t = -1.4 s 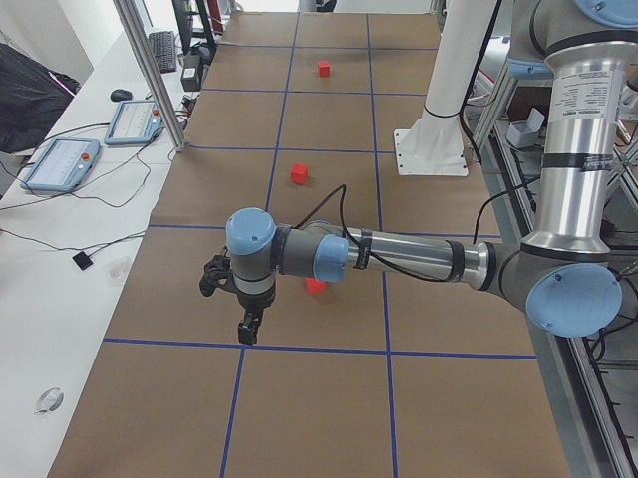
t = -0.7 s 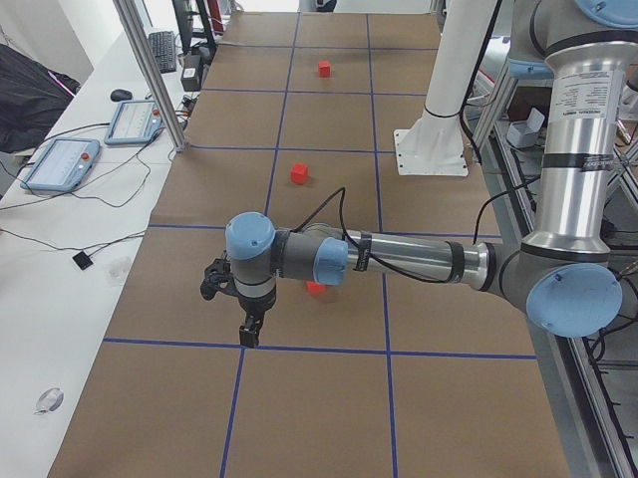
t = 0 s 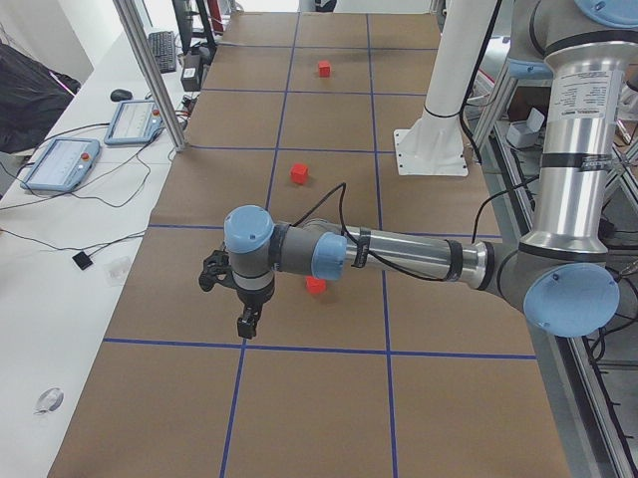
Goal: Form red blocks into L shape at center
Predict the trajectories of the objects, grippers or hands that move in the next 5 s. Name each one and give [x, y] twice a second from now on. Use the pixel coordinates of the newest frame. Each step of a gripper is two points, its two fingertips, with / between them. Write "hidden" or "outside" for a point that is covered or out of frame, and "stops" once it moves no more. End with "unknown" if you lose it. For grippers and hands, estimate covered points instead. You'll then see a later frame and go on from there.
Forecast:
robot's left gripper: [251, 332]/[265, 298] [244, 270]/[259, 243] [259, 199]/[266, 177] [282, 174]/[285, 155] [289, 167]/[292, 150] [288, 171]/[292, 154] [292, 174]/[295, 157] [295, 178]/[298, 162] [299, 179]/[302, 162] [302, 180]/[304, 167] [302, 175]/[303, 165]

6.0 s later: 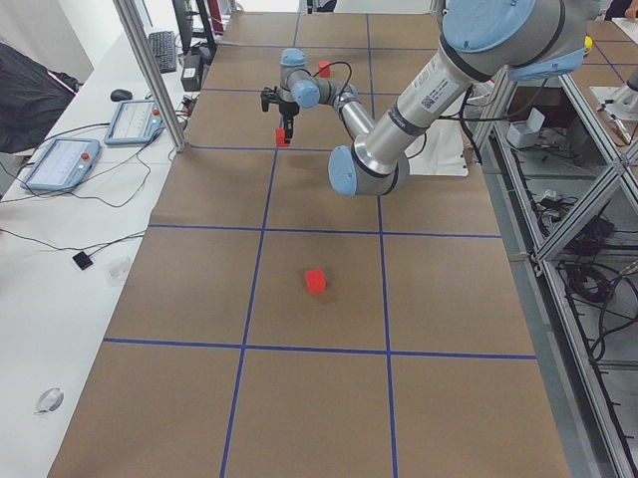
robot's left gripper: [287, 144]/[287, 135] [289, 148]/[289, 140] [292, 150]/[291, 142] [293, 149]/[293, 141] [294, 148]/[294, 140] [293, 148]/[294, 140] [293, 149]/[294, 140] [289, 146]/[290, 132] [277, 131]/[278, 116] stops
robot's right gripper: [311, 14]/[311, 8] [311, 14]/[311, 8] [310, 14]/[311, 8] [310, 14]/[311, 8] [310, 14]/[311, 8] [310, 14]/[311, 8] [310, 15]/[311, 8] [310, 15]/[311, 9] [309, 18]/[309, 13] [308, 38]/[307, 30] [313, 51]/[312, 42]

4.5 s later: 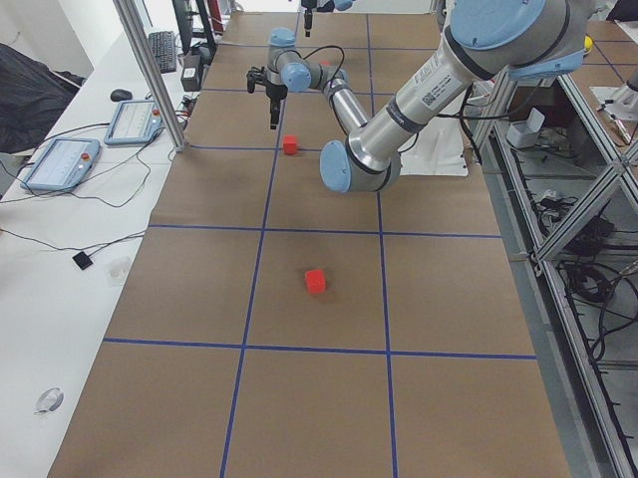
red block: [324, 69] [324, 69] [324, 69] [324, 69] [324, 69] [324, 69] [324, 69] [315, 69] [306, 69] [302, 79] [312, 113]
robot's left gripper: [273, 129]/[274, 114] [276, 133]/[276, 117] [277, 136]/[277, 120] [277, 137]/[277, 121] [278, 137]/[278, 121] [278, 136]/[278, 120] [278, 135]/[278, 118] [278, 132]/[278, 115] [273, 149]/[274, 131] [250, 181]/[255, 162] [232, 203]/[240, 184]
robot's right gripper: [308, 38]/[307, 30] [313, 51]/[312, 42] [321, 60]/[319, 51] [326, 67]/[324, 58] [327, 70]/[324, 60] [327, 72]/[324, 62] [326, 73]/[324, 66] [322, 67]/[320, 62] [305, 63]/[304, 58] [303, 83]/[301, 77] [315, 120]/[313, 113]

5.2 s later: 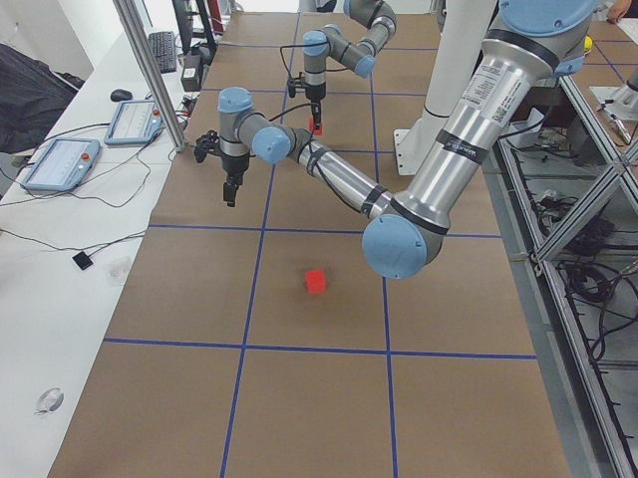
robot's right gripper: [316, 130]/[315, 122] [313, 145]/[312, 137] [311, 147]/[311, 138] [309, 146]/[309, 138] [308, 146]/[308, 138] [306, 147]/[306, 139] stops

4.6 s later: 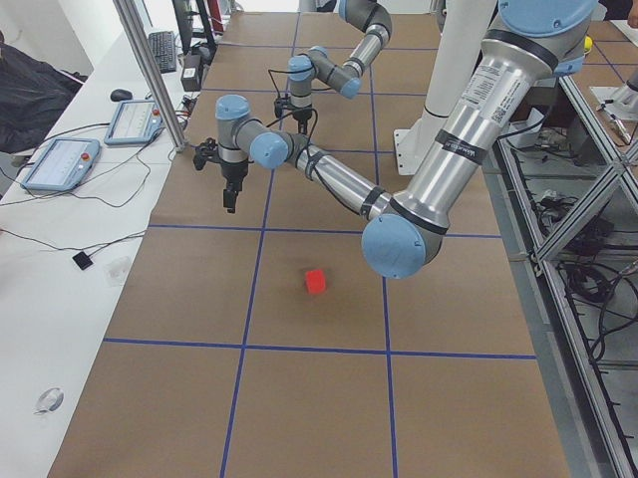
robot's left gripper: [232, 212]/[239, 192] [231, 212]/[239, 192] [231, 213]/[239, 193] [232, 213]/[239, 193] [231, 213]/[238, 193] [236, 228]/[245, 208] [256, 270]/[260, 245] [275, 291]/[271, 266] [297, 289]/[291, 265] [308, 290]/[301, 266] [312, 289]/[305, 265]
robot's right gripper: [303, 147]/[303, 139] [302, 147]/[303, 139] [302, 147]/[303, 139] [301, 148]/[302, 137] [293, 140]/[295, 127] [284, 109]/[289, 98] [273, 82]/[276, 71] [269, 69]/[269, 57] stops

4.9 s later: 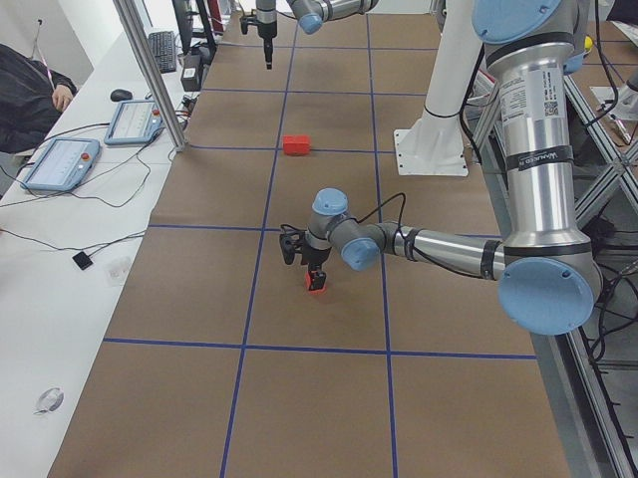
red block: [315, 281] [315, 281] [315, 281] [315, 279] [313, 273] [304, 251] [283, 203] [279, 180] [275, 170] [274, 161] [280, 156]
robot's left gripper: [311, 289]/[304, 265] [315, 289]/[309, 266] [319, 290]/[313, 266] [319, 289]/[314, 268] [317, 285]/[314, 272] [306, 262]/[305, 248] [285, 211]/[284, 201] [281, 171]/[273, 164] [275, 168]/[264, 164] [283, 164]/[270, 162] [290, 157]/[278, 155]

